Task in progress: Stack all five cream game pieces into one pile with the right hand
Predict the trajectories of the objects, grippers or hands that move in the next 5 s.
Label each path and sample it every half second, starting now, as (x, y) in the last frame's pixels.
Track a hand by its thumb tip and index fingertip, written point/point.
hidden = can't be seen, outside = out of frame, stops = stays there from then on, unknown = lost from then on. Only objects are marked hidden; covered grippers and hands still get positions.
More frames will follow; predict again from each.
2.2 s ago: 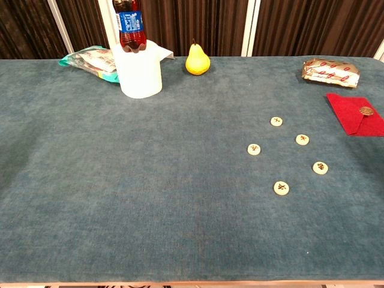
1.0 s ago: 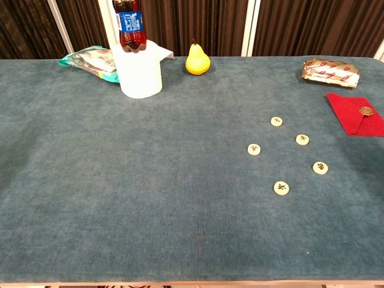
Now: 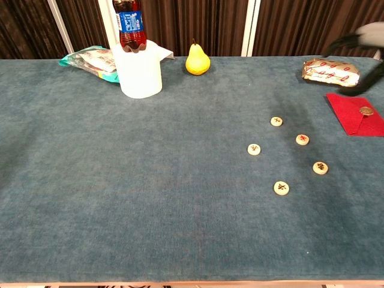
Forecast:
cream game piece with red cross-like character: (277, 121) (277, 121) (277, 121) (277, 121) (277, 121) (277, 122) (277, 122) (278, 121) (289, 123) (302, 132) (303, 136)
silver robot hand with black fingers: (340, 91)/(325, 55) (287, 112)/(283, 98) (277, 121)/(275, 110) (273, 125)/(272, 115) (274, 126)/(273, 117) (276, 125)/(276, 117) (276, 125)/(276, 117) (278, 126)/(277, 116) (289, 128)/(286, 118) (302, 138)/(299, 127) (303, 141)/(300, 131)

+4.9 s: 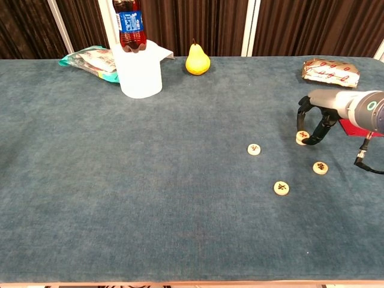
silver robot hand with black fingers: (304, 141)/(301, 131) (305, 141)/(302, 131) (306, 141)/(303, 131) (305, 141)/(302, 131) (305, 140)/(302, 131) (305, 141)/(302, 131) (302, 137)/(299, 128) (302, 136)/(298, 128) (301, 138)/(297, 129) (302, 139)/(299, 130) (303, 134)/(298, 123)

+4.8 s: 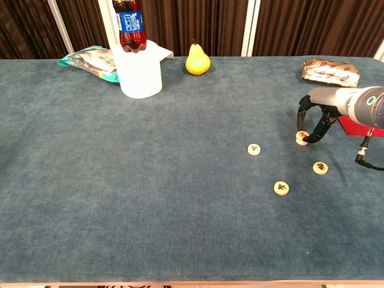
cream game piece with dense black character: (320, 168) (320, 168) (320, 168) (320, 168) (320, 168) (320, 168) (320, 168) (320, 168) (320, 168) (320, 165) (316, 138)
silver robot hand with black fingers: (304, 139)/(301, 131) (301, 126)/(293, 112) (331, 140)/(319, 121) (330, 165)/(319, 144) (329, 177)/(319, 157) (327, 176)/(320, 160) (324, 176)/(319, 162) (323, 175)/(318, 163) (323, 175)/(319, 162) (322, 172)/(319, 159) (318, 144)/(315, 131)

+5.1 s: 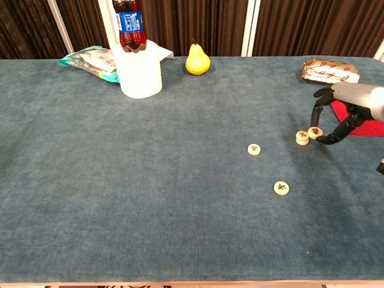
cream game piece with dense black character: (315, 133) (311, 130) (307, 133) (304, 131) (303, 132) (303, 132) (302, 133) (302, 133) (302, 133) (302, 133) hidden
silver robot hand with black fingers: (317, 139)/(314, 126) (313, 134)/(311, 124) (309, 137)/(307, 127) (306, 135)/(304, 125) (305, 136)/(303, 127) (304, 136)/(303, 127) (302, 135)/(300, 125) (293, 130)/(290, 119) (270, 139)/(263, 122) (262, 148)/(256, 133) (258, 153)/(254, 140)

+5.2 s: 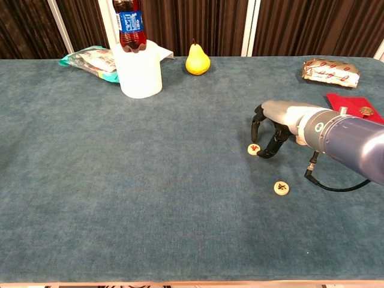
cream game piece with red character: (254, 149) (254, 149) (254, 149) (255, 150) (269, 135) (290, 126) (302, 126) stops
silver robot hand with black fingers: (258, 154)/(254, 141) (257, 155)/(254, 143) (256, 156)/(253, 144) (256, 156)/(255, 145) (271, 141)/(268, 129) (291, 131)/(289, 120) (303, 131)/(301, 121) stops

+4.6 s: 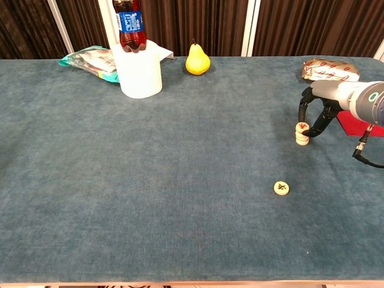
silver robot hand with black fingers: (304, 133)/(301, 122) (304, 133)/(302, 123) (305, 133)/(302, 123) (306, 129)/(303, 120) (302, 120)/(296, 106) (297, 148)/(284, 126) (287, 177)/(269, 150) (279, 190)/(262, 165) (285, 195)/(271, 174) (287, 196)/(275, 177) (289, 196)/(278, 179)

